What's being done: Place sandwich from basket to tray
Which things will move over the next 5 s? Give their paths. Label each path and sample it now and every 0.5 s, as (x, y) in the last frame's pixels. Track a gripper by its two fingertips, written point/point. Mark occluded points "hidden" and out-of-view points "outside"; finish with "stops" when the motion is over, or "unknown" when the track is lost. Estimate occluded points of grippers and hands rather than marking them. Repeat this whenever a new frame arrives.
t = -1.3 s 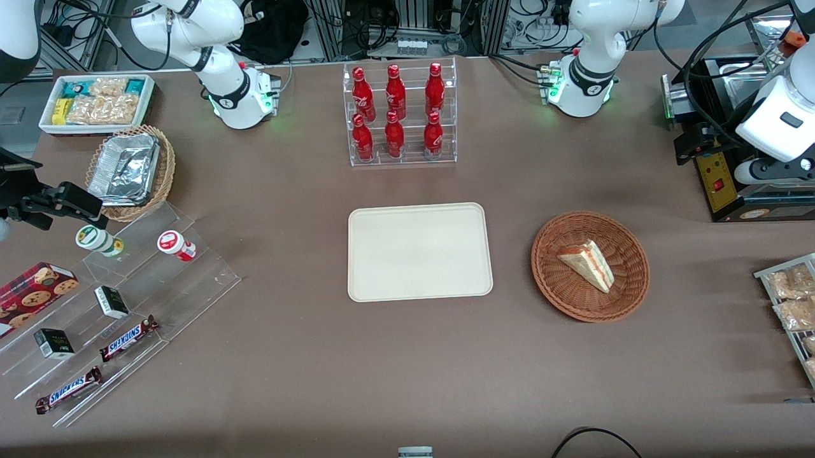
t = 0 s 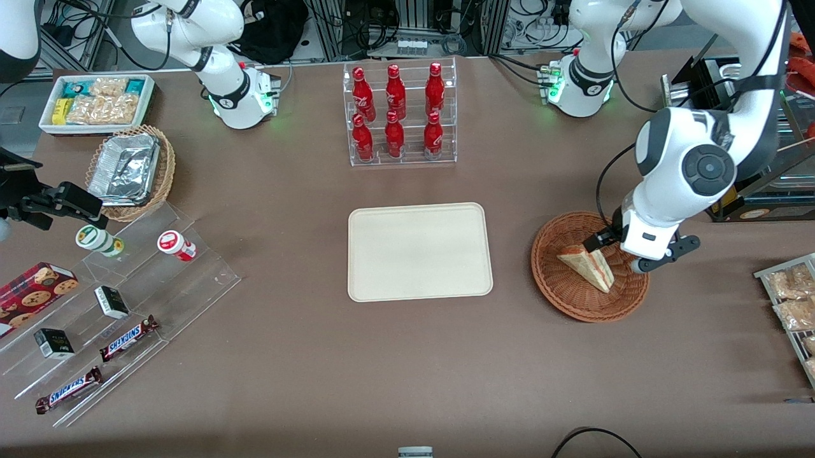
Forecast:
wrapped triangular sandwich: (588, 265) (588, 266) (588, 267) (573, 265) (532, 258) (492, 251) (436, 251) (425, 250) (418, 248) stops
gripper: (590, 248)/(624, 231) (581, 257)/(604, 233) (575, 261)/(594, 240) (586, 258)/(591, 252) (597, 236)/(602, 232) (498, 217)/(503, 214) (431, 223)/(436, 222) (420, 223)/(426, 223) (415, 227)/(421, 227) (404, 233)/(432, 230) (501, 240)/(540, 221)

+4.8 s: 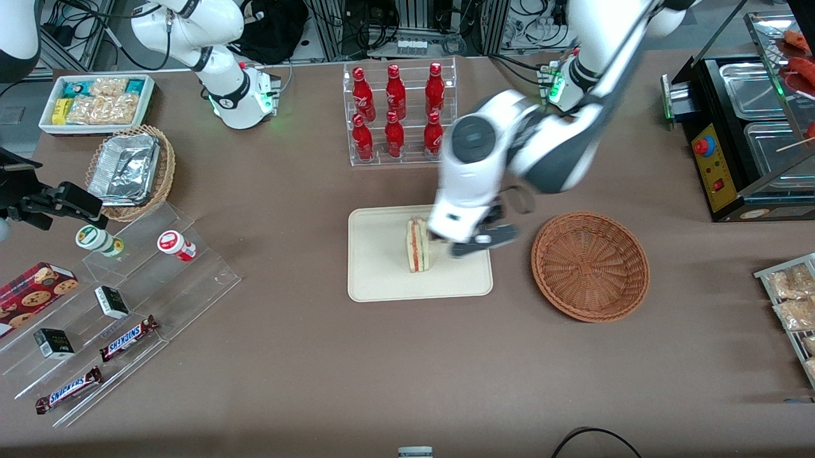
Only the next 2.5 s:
gripper: (446, 240)/(484, 227) (574, 220)/(618, 199) (651, 176)/(703, 164) (686, 150)/(740, 147) (688, 169)/(742, 168) (696, 189)/(751, 188)

